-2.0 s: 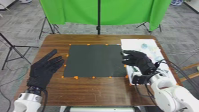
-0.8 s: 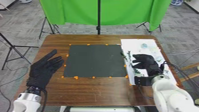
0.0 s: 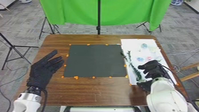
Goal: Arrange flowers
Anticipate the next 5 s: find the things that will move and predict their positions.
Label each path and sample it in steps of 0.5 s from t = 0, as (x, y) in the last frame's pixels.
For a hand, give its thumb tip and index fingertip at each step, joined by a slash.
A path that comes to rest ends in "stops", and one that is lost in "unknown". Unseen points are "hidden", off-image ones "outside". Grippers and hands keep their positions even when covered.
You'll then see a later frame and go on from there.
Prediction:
broad-leaved green sprig: (137, 74) (137, 74) (137, 74) (137, 74) (137, 74) (136, 73) (129, 69) (118, 61) (105, 55) (87, 52) (82, 58)
left hand: (61, 65)/(63, 61) (61, 65)/(63, 61) (62, 64)/(64, 61) (62, 64)/(64, 60) (62, 64)/(64, 60) (62, 64)/(64, 60) (62, 63)/(64, 59) (62, 60)/(64, 56) (62, 55)/(64, 51) (65, 41)/(68, 37) (66, 36)/(70, 32)
right hand: (143, 72)/(138, 67) (141, 78)/(137, 74) (138, 79)/(135, 76) (137, 80)/(134, 77) (138, 79)/(135, 76) (138, 79)/(136, 75) (131, 74)/(129, 70) (120, 66)/(117, 62) (107, 58)/(104, 54) (88, 55)/(85, 51) (83, 61)/(81, 58)

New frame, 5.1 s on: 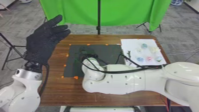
broad-leaved green sprig: (82, 59) (82, 61) (81, 62) (80, 63) (80, 65) (79, 67) stops
left hand: (66, 35)/(70, 31) (66, 35)/(70, 31) (66, 35)/(70, 31) (65, 36)/(69, 32) (64, 38)/(67, 34) (63, 40)/(66, 36) (63, 40)/(66, 36) (61, 41)/(64, 37) (53, 48)/(56, 44) (52, 50)/(54, 46) (52, 50)/(55, 46)
right hand: (83, 63)/(81, 59) (83, 65)/(80, 62) (82, 66)/(79, 63) (82, 67)/(79, 64) (82, 69)/(80, 66) (82, 71)/(80, 68) (80, 73)/(78, 70) (79, 74)/(74, 71) (88, 62)/(83, 60) (114, 60)/(108, 56) (142, 64)/(135, 57)

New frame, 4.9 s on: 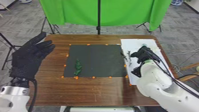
yellow-green branching sprig: hidden (162, 74) (162, 74) (162, 74) (162, 73) (162, 70) (152, 61) (116, 53) (94, 56) (91, 64) (90, 67)
left hand: (52, 50)/(55, 46) (51, 51)/(54, 47) (52, 51)/(54, 47) (53, 51)/(55, 47) (53, 51)/(56, 47) (53, 51)/(56, 47) (52, 51)/(55, 47) (54, 46)/(57, 42) (59, 43)/(62, 39) (63, 38)/(66, 34) (64, 38)/(67, 34)
right hand: (138, 62)/(131, 56) (159, 70)/(152, 64) (168, 77)/(162, 72) (166, 80)/(162, 77) (165, 80)/(163, 77) (165, 78)/(163, 75) (157, 69)/(154, 66) (122, 60)/(119, 57) (99, 61)/(97, 58) (95, 69)/(93, 65) (95, 72)/(92, 68)

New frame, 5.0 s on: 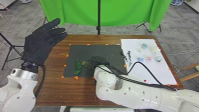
dark green forked sprig: (127, 58) (127, 58) (127, 58) (127, 58) hidden (127, 58) (127, 57) (127, 57) (127, 57) (131, 55) (128, 52)
left hand: (64, 38)/(67, 34) (64, 38)/(67, 34) (64, 38)/(67, 34) (61, 41)/(63, 37) (56, 48)/(59, 44) (57, 48)/(60, 44) (57, 48)/(60, 44) (57, 49)/(60, 45) stops
right hand: (95, 72)/(92, 68) (94, 72)/(91, 69) (93, 73)/(88, 70) (93, 65)/(88, 62) (114, 57)/(108, 54) (123, 60)/(119, 56) (127, 61)/(124, 56) (127, 60)/(124, 57) (127, 60)/(125, 57) (131, 57)/(129, 54) (127, 54)/(124, 51)

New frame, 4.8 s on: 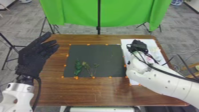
dark green forked sprig: (133, 53) (120, 52) (109, 67) (106, 68) stops
right hand: (132, 54)/(129, 51) (119, 54)/(116, 50) (109, 68)/(106, 65) (106, 71)/(104, 68) (107, 69)/(104, 66) (107, 70)/(104, 66) (109, 69)/(104, 65) (111, 67)/(107, 62) (126, 60)/(122, 55) (137, 58)/(132, 54) (139, 62)/(136, 59)

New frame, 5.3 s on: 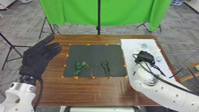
left hand: (59, 52)/(61, 48) (60, 49)/(63, 45) (61, 46)/(64, 42) (65, 42)/(68, 38) (71, 38)/(75, 34) (73, 38)/(77, 34) (73, 39)/(77, 35) (68, 42)/(71, 38) (58, 46)/(61, 42) (55, 49)/(57, 45) (54, 50)/(57, 46)
right hand: (139, 62)/(136, 60) (121, 62)/(119, 59) (104, 62)/(101, 59) (90, 64)/(87, 61) (79, 68)/(76, 65) (75, 69)/(72, 67) (74, 70)/(70, 68) (80, 63)/(75, 61) (92, 51)/(86, 50) (119, 50)/(113, 48) (149, 56)/(143, 52)

